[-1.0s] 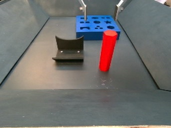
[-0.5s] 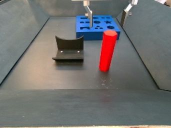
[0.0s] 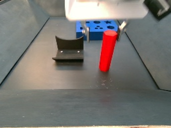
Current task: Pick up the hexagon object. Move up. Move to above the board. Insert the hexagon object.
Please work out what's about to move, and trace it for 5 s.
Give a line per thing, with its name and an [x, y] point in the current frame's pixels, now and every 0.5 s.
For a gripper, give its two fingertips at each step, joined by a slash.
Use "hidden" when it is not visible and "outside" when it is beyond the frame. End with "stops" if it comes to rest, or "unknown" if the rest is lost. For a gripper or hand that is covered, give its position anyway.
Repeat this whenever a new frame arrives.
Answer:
red hexagonal peg: [108, 51] [109, 51] [111, 51] [111, 51] [112, 51] [114, 42] [109, 29] [104, 16] [100, 3] hidden hidden
gripper: [90, 41]/[116, 40] [93, 48]/[117, 48] [105, 48]/[116, 47] [106, 48]/[117, 47] [106, 48]/[117, 48] [108, 39]/[119, 39] [103, 24]/[116, 24] [94, 1]/[110, 1] outside outside outside

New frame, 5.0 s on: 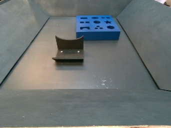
red hexagonal peg: hidden hidden hidden [104, 1] [106, 2] [109, 6] [112, 9] [113, 13] [113, 16] [113, 18] [112, 20]
gripper: outside outside outside outside outside outside [109, 3]/[116, 3] [109, 8]/[117, 8] [109, 11]/[117, 11] [109, 15]/[116, 15] [109, 16]/[116, 16]

